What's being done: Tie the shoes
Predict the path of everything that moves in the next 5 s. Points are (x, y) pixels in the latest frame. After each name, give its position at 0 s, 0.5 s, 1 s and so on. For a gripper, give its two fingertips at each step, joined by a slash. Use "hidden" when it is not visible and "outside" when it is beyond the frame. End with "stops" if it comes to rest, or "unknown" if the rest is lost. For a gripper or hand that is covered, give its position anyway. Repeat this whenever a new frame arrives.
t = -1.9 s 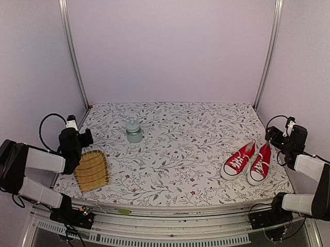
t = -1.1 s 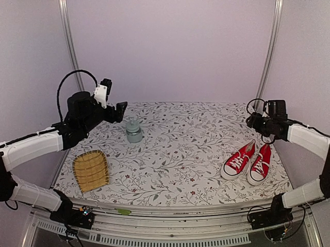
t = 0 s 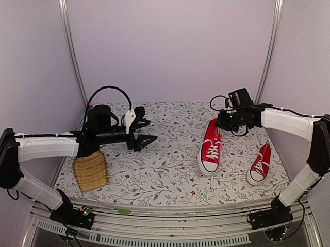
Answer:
red sneaker with white laces: (210, 147) (197, 124) (198, 120) (199, 116) (194, 143) (190, 154) stops
robot's left gripper: (151, 124)/(157, 139) (178, 137)/(182, 155) (181, 134)/(186, 148) (182, 141)/(182, 141) (164, 129)/(164, 130) (155, 136)/(155, 136) (156, 141)/(156, 141) (151, 152)/(157, 163) (148, 155)/(152, 167) (156, 151)/(156, 158) (156, 141)/(156, 141)
robot's right gripper: (215, 124)/(216, 124) (199, 96)/(200, 96) (197, 90)/(198, 90) (200, 84)/(201, 85) (205, 108)/(205, 108) (182, 124)/(195, 126) (210, 150)/(223, 150) (218, 164)/(219, 164) (224, 155)/(224, 155) (224, 148)/(224, 148) (223, 133)/(223, 133)

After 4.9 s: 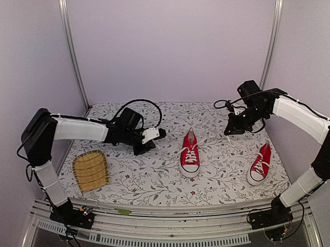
robot's left gripper: (155, 147)/(155, 148) (168, 138)/(168, 138) (168, 138)/(168, 138) (169, 126)/(169, 126) (171, 118)/(171, 118) (174, 117)/(174, 117) (174, 117)/(174, 117) (160, 116)/(163, 130) (156, 147)/(156, 159) (155, 149)/(155, 149) (174, 128)/(174, 128)
robot's right gripper: (225, 134)/(225, 134) (188, 119)/(188, 119) (163, 130)/(170, 131) (187, 118)/(194, 111) (177, 126)/(179, 115) (171, 126)/(172, 119) (170, 124)/(170, 123) (178, 120)/(178, 120) (182, 118)/(182, 118) (184, 120)/(184, 120) (186, 120)/(186, 120)

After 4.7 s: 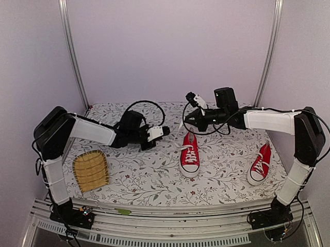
robot's left gripper: (161, 139)/(161, 139) (177, 124)/(177, 124) (174, 128)/(174, 128) (174, 127)/(174, 127) (174, 127)/(174, 127) (174, 133)/(174, 133) (170, 132)/(170, 132) stops
robot's right gripper: (184, 120)/(184, 120) (188, 121)/(189, 120) (181, 133)/(182, 133) (186, 141)/(186, 141) (189, 149)/(190, 149) (191, 151)/(195, 149) (197, 150)/(200, 149) (189, 160)/(190, 159) (189, 155)/(192, 154) (188, 163)/(192, 161) (190, 162)/(190, 162)

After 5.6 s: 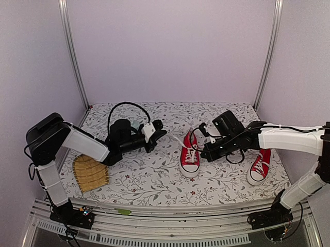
robot's left gripper: (165, 132)/(165, 132) (151, 127)/(151, 127) (142, 126)/(142, 126) (139, 129)/(139, 129) (145, 132)/(145, 132) (170, 153)/(170, 153) (174, 164)/(174, 164) (174, 129)/(174, 129) (177, 127)/(177, 127) (176, 125)/(176, 125) (177, 154)/(176, 168)
robot's right gripper: (202, 155)/(203, 155) (232, 138)/(232, 138) (250, 140)/(251, 140) (255, 145)/(255, 145) (246, 143)/(246, 144) (200, 155)/(200, 156) (197, 156)/(197, 156) (212, 151)/(215, 151) (187, 144)/(191, 136) (183, 138)/(184, 137) (188, 138)/(188, 138)

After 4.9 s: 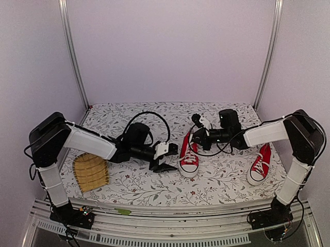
robot's left gripper: (177, 154)/(176, 168) (182, 127)/(182, 136) (188, 134)/(188, 141) (188, 135)/(188, 135) (184, 135)/(184, 135) (187, 137)/(187, 137) (184, 132)/(186, 140) (190, 136)/(189, 146) (190, 141)/(190, 141) (188, 139)/(188, 139) (189, 138)/(189, 138)
robot's right gripper: (188, 138)/(188, 138) (186, 137)/(186, 137) (184, 139)/(185, 137) (184, 142)/(185, 136) (186, 149)/(190, 139) (184, 142)/(186, 139) (189, 146)/(189, 145) (187, 144)/(187, 144) (187, 146)/(188, 144) (203, 151)/(205, 142) (215, 169)/(214, 161)

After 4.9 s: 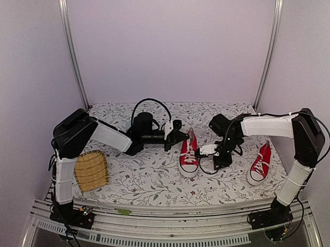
robot's left gripper: (189, 137)/(189, 138) (189, 138)/(189, 138) (189, 139)/(189, 139) (188, 145)/(188, 145) (188, 144)/(188, 144) (188, 143)/(188, 143) (188, 143)/(188, 143) (182, 134)/(184, 150) (172, 144)/(175, 157) (171, 149)/(171, 149) (167, 146)/(167, 146)
robot's right gripper: (215, 169)/(215, 161) (217, 169)/(217, 167) (211, 136)/(211, 136) (174, 109)/(175, 108) (186, 119)/(188, 114) (191, 146)/(192, 139) (187, 147)/(187, 144) stops

